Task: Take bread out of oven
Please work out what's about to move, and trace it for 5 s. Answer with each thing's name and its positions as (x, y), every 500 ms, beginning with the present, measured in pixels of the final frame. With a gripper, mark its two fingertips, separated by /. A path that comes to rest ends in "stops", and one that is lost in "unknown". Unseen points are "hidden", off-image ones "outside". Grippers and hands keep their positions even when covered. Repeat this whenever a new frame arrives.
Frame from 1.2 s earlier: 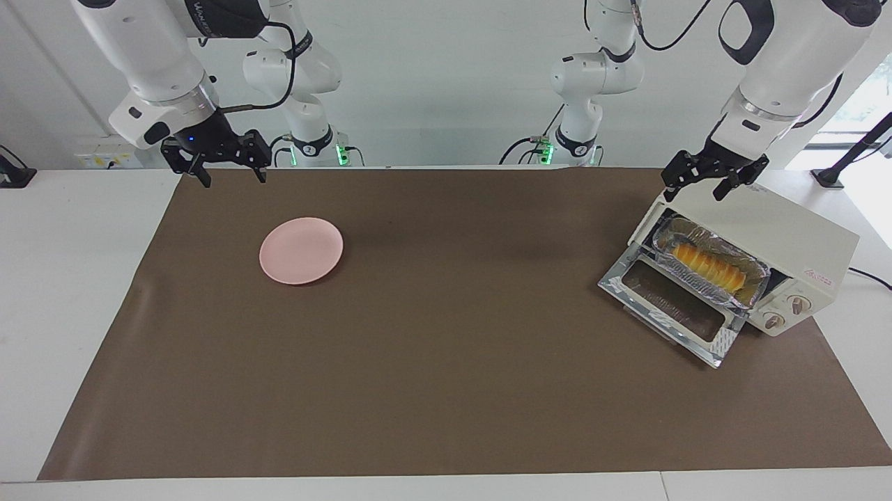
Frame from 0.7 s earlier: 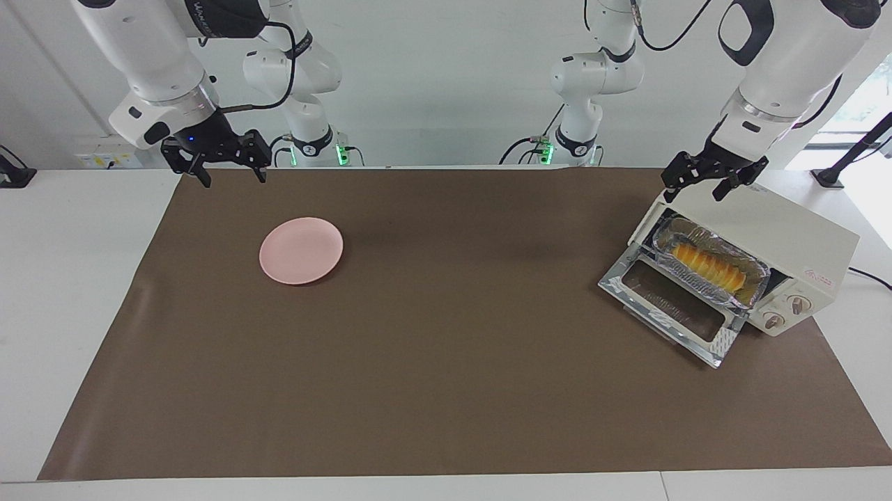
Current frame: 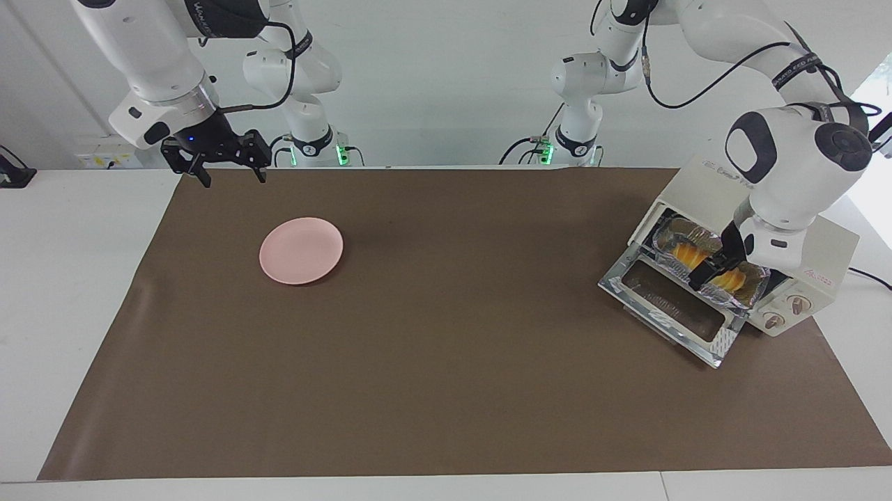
foil tray: (711, 262) (711, 262) (707, 267) (700, 273) (603, 283) (522, 283) (502, 283) (502, 283) (502, 283) (497, 285) (478, 293)
yellow ridged bread: (709, 267) (709, 267) (707, 271) (701, 276) (603, 290) (522, 291) (502, 291) (502, 291) (502, 291) (494, 294) (477, 301)
robot's left gripper: (698, 286)/(730, 267) (685, 302)/(712, 280) (682, 293)/(691, 286) (657, 299)/(658, 298) (521, 282)/(521, 281) (476, 290)/(476, 290) (480, 297)/(510, 295) (618, 249)/(660, 242) (667, 184)/(710, 179) (663, 192)/(706, 188) (664, 182)/(708, 179)
robot's right gripper: (210, 183)/(261, 179) (210, 183)/(261, 179) (205, 183)/(256, 179) (204, 184)/(255, 180) (251, 221)/(299, 216) (262, 226)/(310, 220) (270, 227)/(317, 221) (388, 245)/(431, 244) (451, 292)/(489, 294) (465, 302)/(477, 303) (430, 314)/(431, 314)

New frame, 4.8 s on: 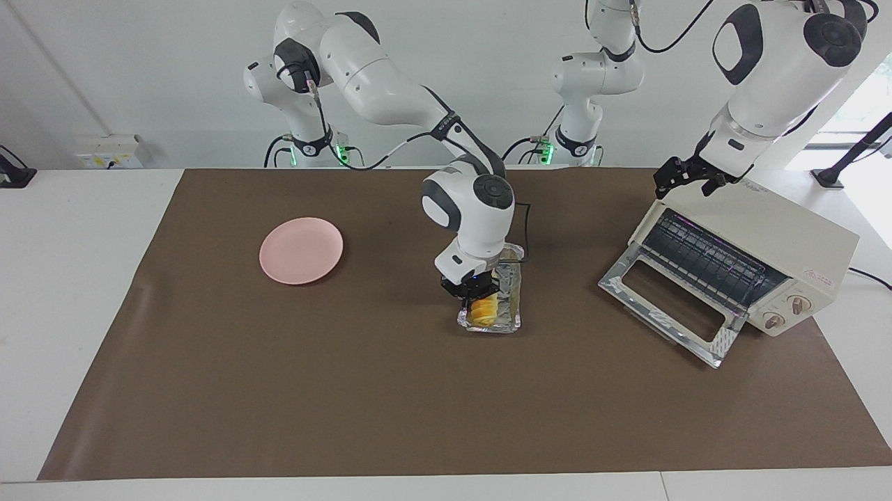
foil tray: (492, 288) (462, 298) (309, 354) (307, 362) stops
yellow ridged bread: (486, 296) (467, 305) (318, 361) (315, 369) (315, 372) (315, 372) (310, 367) (299, 310) (303, 254) (311, 255) (310, 251)
robot's right gripper: (456, 307)/(457, 307) (380, 333)/(381, 333) (280, 377)/(281, 377) (271, 380)/(287, 377) (285, 361)/(328, 353) (291, 372)/(330, 364) (302, 364)/(315, 362) (296, 295)/(302, 294) (301, 243)/(307, 242) (311, 255)/(316, 255) (288, 239)/(318, 236)

